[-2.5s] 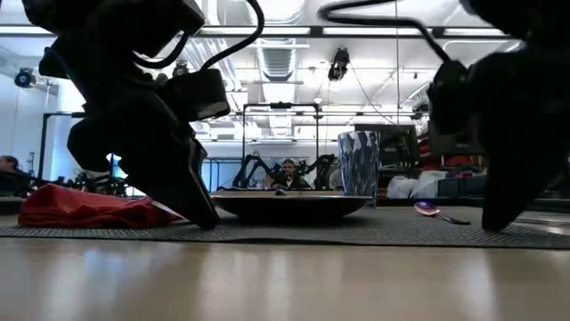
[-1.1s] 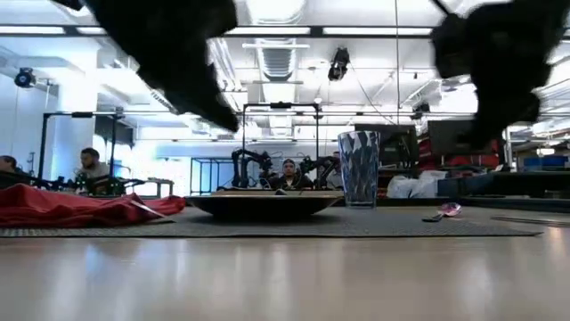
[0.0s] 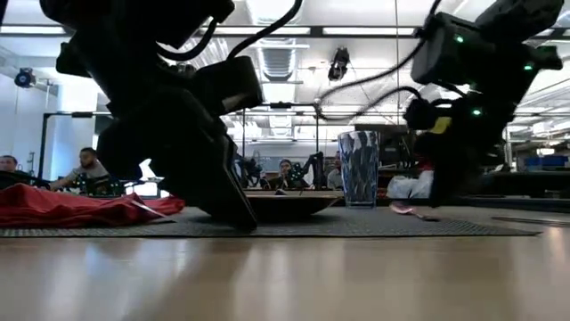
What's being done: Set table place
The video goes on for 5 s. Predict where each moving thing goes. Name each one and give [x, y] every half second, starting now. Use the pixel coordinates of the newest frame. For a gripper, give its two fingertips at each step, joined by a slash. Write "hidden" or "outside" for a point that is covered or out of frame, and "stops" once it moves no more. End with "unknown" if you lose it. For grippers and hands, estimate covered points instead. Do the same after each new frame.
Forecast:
iridescent table knife: [538, 222] [538, 222] [535, 224] [529, 228] [527, 230] [527, 230] [527, 230] [527, 230] [525, 231] [523, 232] [519, 232]
left gripper: [246, 231]/[255, 227] [250, 228]/[259, 224] [276, 206]/[284, 202] [327, 176]/[335, 171] [405, 179]/[415, 171] [500, 233]/[509, 227] [504, 229]/[513, 224] [524, 225]/[532, 221] [532, 239]/[541, 236] [526, 238]/[536, 236] [506, 236]/[516, 234]
right gripper: [436, 207]/[431, 203] [491, 197]/[483, 192] [539, 196]/[530, 191] outside outside [525, 214]/[516, 209] [527, 231]/[517, 226] [532, 234]/[521, 229] [540, 237]/[526, 232] stops

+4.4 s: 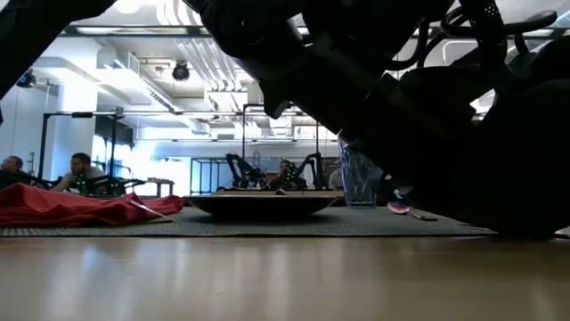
iridescent table knife: [524, 232] [519, 232] [518, 232] [513, 233] [506, 232] [498, 232] [495, 232] [497, 232] [500, 233] [505, 232] [506, 232]
left gripper: [531, 239]/[541, 236] [506, 236]/[516, 234] [509, 237]/[519, 234] [506, 236]/[518, 234] [488, 234]/[502, 233] [469, 231]/[487, 232] [434, 246]/[485, 234] [409, 262]/[493, 237] [417, 261]/[500, 237] [422, 261]/[507, 238] [424, 262]/[508, 238]
right gripper: [541, 238]/[527, 232] [537, 235]/[524, 231] [538, 236]/[524, 231] [538, 236]/[524, 231] [535, 235]/[521, 230] [532, 235]/[519, 229] [529, 235]/[516, 228] [527, 235]/[513, 229] [526, 236]/[512, 231] [523, 235]/[510, 230] [522, 235]/[509, 229]

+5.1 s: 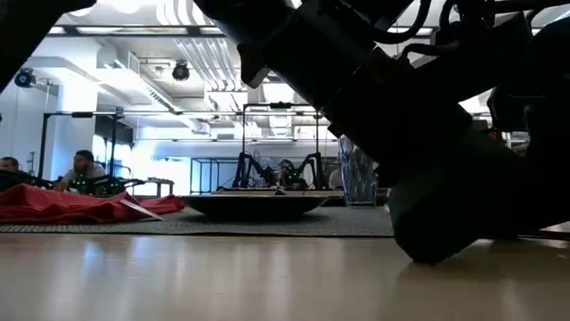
iridescent table knife: [506, 232] [503, 231] [503, 238] [503, 238] [511, 239] [511, 239] [511, 239] [513, 242] stops
left gripper: [425, 262]/[508, 238] [399, 246]/[485, 225] [360, 252]/[470, 233] [344, 257]/[465, 238] [387, 266]/[533, 244] [400, 191]/[492, 183] [481, 235]/[493, 229] [484, 238]/[497, 234] [486, 238]/[500, 234] [485, 223]/[497, 216] [487, 233]/[497, 226]
right gripper: [522, 235]/[509, 229] [514, 236]/[501, 225] [515, 237]/[501, 223] [522, 240]/[509, 221] [554, 245]/[543, 235] [550, 207]/[533, 193] [519, 216]/[509, 205] [523, 229]/[511, 219] [525, 240]/[512, 231] [522, 239]/[510, 229] [520, 239]/[508, 228]

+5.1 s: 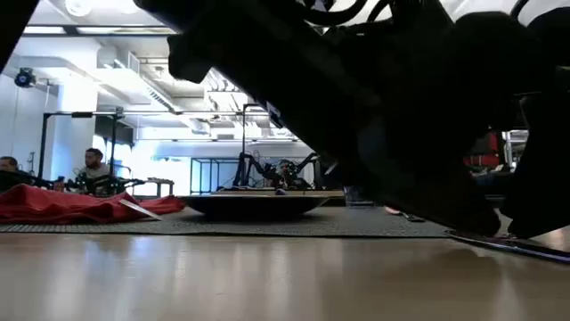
iridescent table knife: [515, 245] [516, 245] [517, 242] [512, 228] [487, 197] [419, 178] [355, 193] [362, 214] [372, 219] stops
left gripper: [487, 236]/[498, 229] [488, 245]/[500, 237] [497, 249]/[509, 243] [482, 199]/[496, 191] [375, 99]/[389, 90] [246, 88]/[251, 84] [203, 129]/[209, 124] [196, 132]/[202, 128] stops
right gripper: [520, 239]/[508, 228] [518, 239]/[503, 228] [515, 240]/[499, 228] [505, 233]/[491, 220] [446, 178]/[439, 167] [362, 129]/[357, 122] [342, 172]/[336, 168] [353, 210]/[344, 205] [359, 213]/[344, 207] [358, 184]/[338, 174] [367, 197]/[352, 188]

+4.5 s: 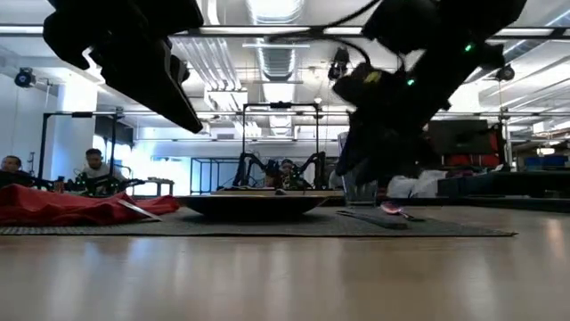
left gripper: [196, 133]/[202, 128] [195, 134]/[201, 130] [194, 135]/[201, 131] [186, 123]/[192, 119] [172, 103]/[178, 98] [159, 83]/[163, 77] [151, 80]/[156, 73] [148, 88]/[153, 81] [145, 96]/[149, 89] [151, 94]/[155, 88] [157, 100]/[161, 94]
right gripper: [358, 184]/[338, 174] [367, 197]/[352, 188] [377, 210]/[366, 202] [387, 190]/[379, 183] [397, 149]/[391, 143] [408, 108]/[403, 102] [419, 91]/[415, 85] [431, 90]/[427, 84] [442, 89]/[438, 83] stops

